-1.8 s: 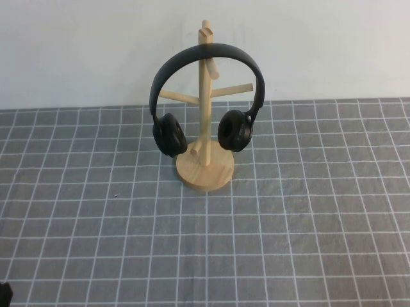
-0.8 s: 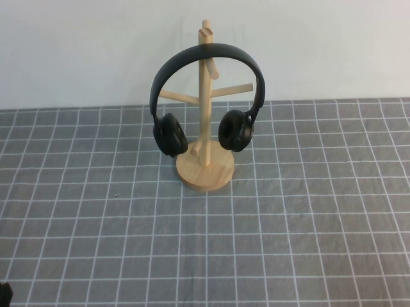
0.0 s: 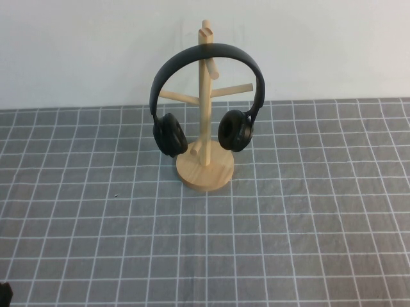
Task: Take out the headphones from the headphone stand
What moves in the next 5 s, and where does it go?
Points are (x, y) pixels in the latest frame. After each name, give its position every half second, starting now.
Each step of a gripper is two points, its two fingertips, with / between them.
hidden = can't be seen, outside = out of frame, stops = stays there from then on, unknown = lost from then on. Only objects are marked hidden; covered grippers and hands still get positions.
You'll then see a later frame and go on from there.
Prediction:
black headphones: (207, 100) (207, 100) (207, 100) (207, 100) (207, 100) (207, 100) (207, 100) (208, 99) (208, 99) (201, 98) (194, 101)
black robot gripper: (10, 294)/(8, 285) (3, 277)/(3, 270) (4, 271)/(3, 264) (29, 275)/(25, 265) (68, 229)/(65, 220) (130, 116)/(129, 109) (154, 90)/(155, 82) (166, 86)/(171, 78) (179, 83)/(186, 74) (176, 60)/(180, 51) (171, 39)/(173, 30)

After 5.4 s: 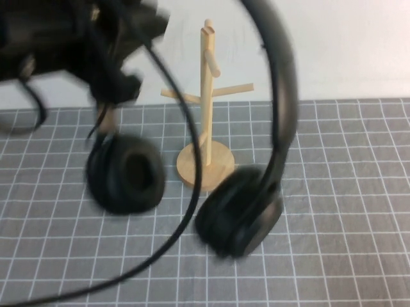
black headphones: (192, 115) (172, 216) (189, 248) (208, 274) (214, 275) stops
black robot gripper: (165, 28)/(163, 17) (129, 152)/(124, 140) (155, 202)/(151, 190) (184, 241)/(182, 224) (189, 211)/(193, 187) (123, 183)/(125, 168) (60, 249)/(59, 237) (38, 274)/(36, 262) (25, 283)/(22, 272) (12, 292)/(9, 281) (9, 294)/(6, 283)

